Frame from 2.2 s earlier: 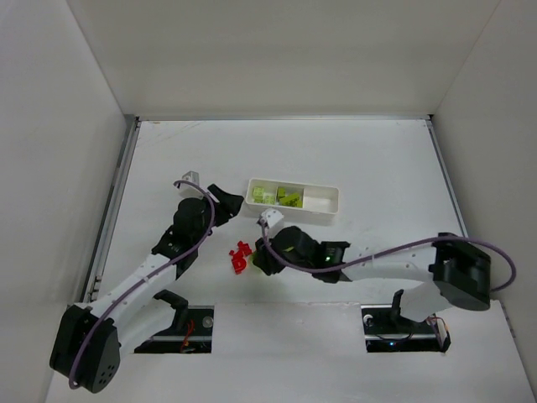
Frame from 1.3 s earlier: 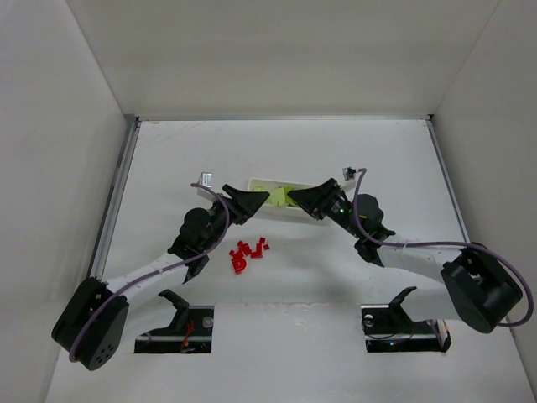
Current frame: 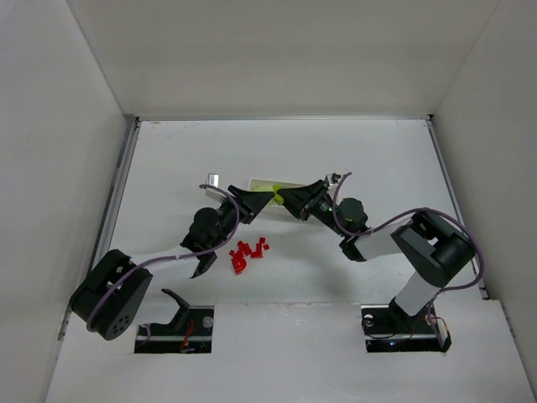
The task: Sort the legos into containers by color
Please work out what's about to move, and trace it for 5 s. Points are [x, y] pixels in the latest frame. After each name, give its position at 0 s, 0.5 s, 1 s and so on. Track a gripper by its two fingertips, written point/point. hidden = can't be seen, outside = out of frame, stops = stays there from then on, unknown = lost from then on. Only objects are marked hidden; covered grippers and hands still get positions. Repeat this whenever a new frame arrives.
lime green lego brick: [279, 196] [284, 202] [290, 194] [289, 197] [289, 198] hidden hidden hidden hidden hidden hidden
pale green lego brick: [268, 192] [256, 191] [258, 199] [261, 203] [269, 199] [275, 201] [275, 201] [275, 201] [273, 199] [272, 200] [259, 195]
pale green lego brick: [266, 192] [253, 191] [258, 201] [263, 205] [271, 202] [278, 204] stops
robot's left gripper: [269, 196]/[273, 192] [255, 194]/[258, 191] [255, 200]/[259, 197] [259, 203]/[262, 200] [268, 200]/[270, 197] [277, 201]/[279, 198] [278, 200]/[279, 197] [278, 199]/[279, 196] [272, 196]/[274, 192] [272, 197]/[274, 193] [266, 196]/[268, 194]
robot's right gripper: [277, 192]/[277, 197] [284, 198]/[284, 203] [289, 190]/[294, 193] [287, 186]/[299, 190] [285, 190]/[293, 195] [279, 192]/[281, 196] [279, 192]/[280, 196] [279, 194]/[280, 196] [281, 195]/[282, 198] stops

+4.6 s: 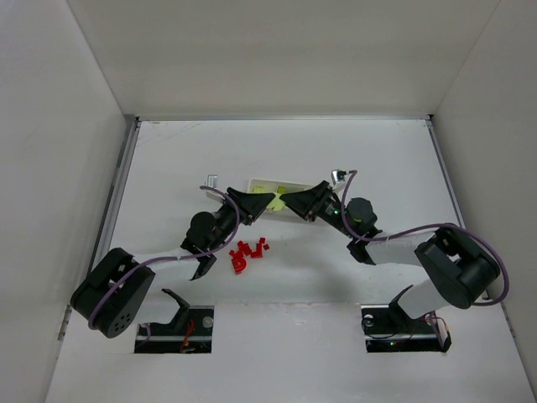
pale green lego brick: [272, 200] [255, 194] [241, 197] [242, 199] [257, 197] [263, 194] stops
pale green lego brick: [278, 204] [281, 202] [273, 186] [267, 193] [266, 197] stops
robot's left gripper: [272, 197]/[273, 194] [251, 190]/[253, 187] [235, 192]/[238, 190] [235, 198]/[239, 195] [254, 192]/[260, 190] [256, 187]/[264, 185] [252, 184]/[266, 181] [230, 200]/[238, 198] [214, 233]/[223, 229] [213, 238]/[222, 234] [219, 241]/[228, 238]
robot's right gripper: [281, 196]/[282, 199] [284, 195]/[285, 198] [276, 178]/[280, 181] [263, 186]/[276, 190] [287, 192]/[291, 193] [297, 211]/[303, 212] [287, 227]/[296, 227] [254, 252]/[264, 248] [233, 278]/[250, 265] [234, 267]/[245, 259] [245, 263]/[255, 256]

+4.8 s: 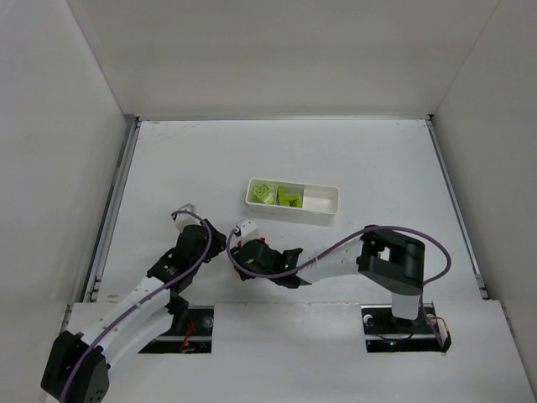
red arch lego: hidden [279, 217] [313, 199] [318, 203] hidden [318, 207] stops
tiny round red lego: [240, 243] [240, 243] [240, 243] hidden hidden hidden hidden [244, 155] hidden hidden hidden
red rectangular lego: hidden [246, 249] [246, 249] hidden hidden hidden hidden [252, 219] stops
red sloped lego: hidden [238, 254] hidden hidden hidden hidden hidden [241, 243] stops
robot's left gripper: [214, 240]/[224, 236] [225, 245]/[234, 242] [230, 248]/[240, 247] [233, 247]/[243, 247] [234, 254]/[241, 254] [234, 252]/[245, 252] [239, 245]/[244, 245] [227, 229]/[233, 227] [227, 167]/[238, 162] [238, 159]/[247, 156] [241, 156]/[247, 155]
robot's right gripper: [237, 265]/[246, 259] [264, 233]/[275, 229] [314, 196]/[325, 197] [308, 191]/[325, 192] [298, 208]/[315, 208] [293, 216]/[311, 215] [281, 240]/[298, 236] [268, 254]/[282, 249] [278, 249]/[289, 246] stops

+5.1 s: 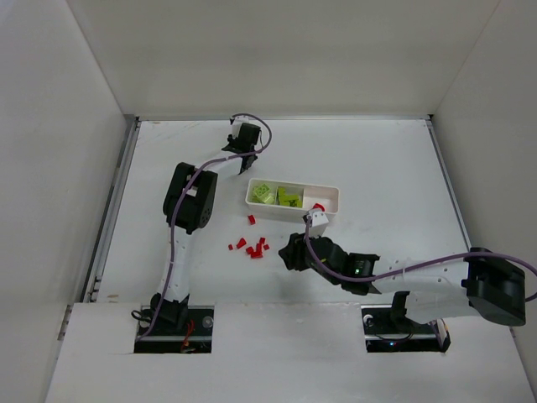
red sloped lego: [241, 243] [241, 243] [241, 243] [241, 243] [241, 243] [241, 243] [241, 243] [241, 243] [232, 232] [228, 225] hidden
small red lego cube: [249, 250] [249, 250] [249, 250] hidden [249, 250] [249, 250] hidden hidden [243, 213] hidden [232, 178]
long red lego brick: [256, 255] [256, 255] [256, 255] hidden [254, 254] [254, 254] hidden hidden hidden [260, 242] [295, 227]
robot's left gripper: [241, 156]/[247, 155] [239, 161]/[243, 160] [230, 158]/[234, 156] [237, 162]/[242, 160] [249, 165]/[254, 164] [268, 167]/[273, 166] [263, 163]/[267, 162] [259, 160]/[263, 159] [258, 160]/[262, 159] [258, 162]/[262, 161] [284, 175]/[288, 175]
robot's right gripper: [279, 251]/[290, 248] [275, 255]/[289, 250] [255, 271]/[271, 262] [250, 259]/[263, 251] [260, 257]/[267, 254] [263, 257]/[279, 251] [246, 255]/[260, 248] [248, 258]/[260, 252] [249, 254]/[256, 251] [261, 259]/[265, 257] [290, 233]/[294, 233]

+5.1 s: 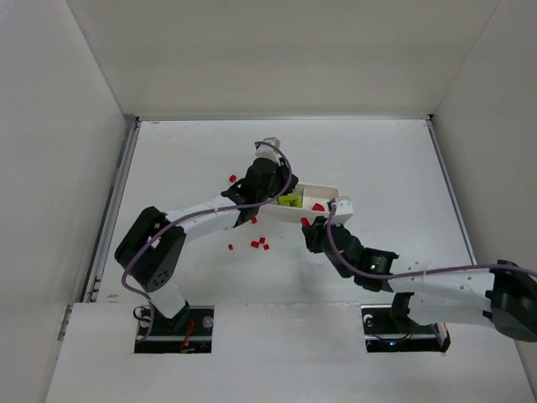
tiny round red lego: hidden [320, 196] hidden hidden hidden hidden [331, 205] stops
red rectangular lego: [253, 218] hidden hidden hidden [253, 218] [253, 218] [253, 218] hidden hidden [335, 200] [339, 201]
small red lego cube: [232, 178] [232, 178] hidden hidden hidden hidden hidden hidden hidden hidden [326, 197]
long red lego brick: [305, 222] [337, 207] hidden hidden hidden [322, 199] stops
robot's left gripper: [294, 179]/[297, 178] [314, 186]/[321, 186] [282, 172]/[289, 171] [227, 168]/[235, 165] [229, 174]/[237, 172] [229, 177]/[236, 174] [228, 181]/[232, 179] [227, 175]/[231, 173] [228, 174]/[232, 172] [288, 179]/[293, 179] [314, 186]/[322, 185]
robot's right gripper: [304, 227]/[308, 226] [335, 212]/[339, 213] [323, 197]/[327, 198] [317, 190]/[329, 191] [305, 206]/[317, 206] [290, 223]/[302, 221] [258, 232]/[273, 227] [248, 225]/[262, 220] [257, 223]/[260, 222] [315, 204]/[319, 204] [339, 204]/[343, 205]

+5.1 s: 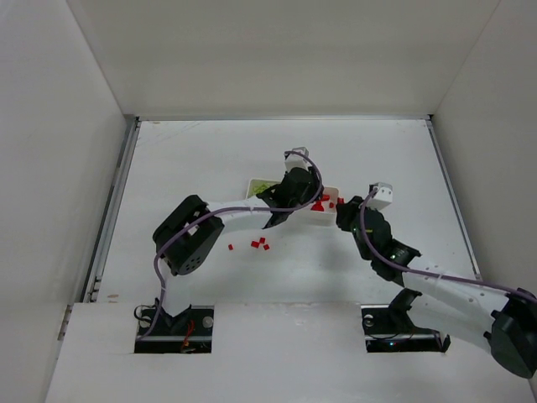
red rectangular lego: [341, 201] hidden hidden hidden [327, 208] stops
robot's left gripper: [313, 187]/[322, 187] [263, 185]/[273, 183] [218, 215]/[229, 211] [219, 222]/[233, 218] [223, 219]/[233, 217] [225, 216]/[233, 213] [228, 206]/[237, 204] [228, 203]/[237, 201] [229, 201]/[237, 199] [228, 201]/[236, 198] [247, 196]/[256, 195]
robot's right gripper: [339, 204]/[343, 205] [322, 200]/[326, 201] [313, 194]/[327, 196] [283, 226]/[298, 224] [272, 244]/[287, 241] [259, 246]/[272, 241] [251, 247]/[262, 242] [250, 244]/[257, 241] [248, 243]/[256, 240] [254, 245]/[261, 242] [291, 204]/[298, 203]

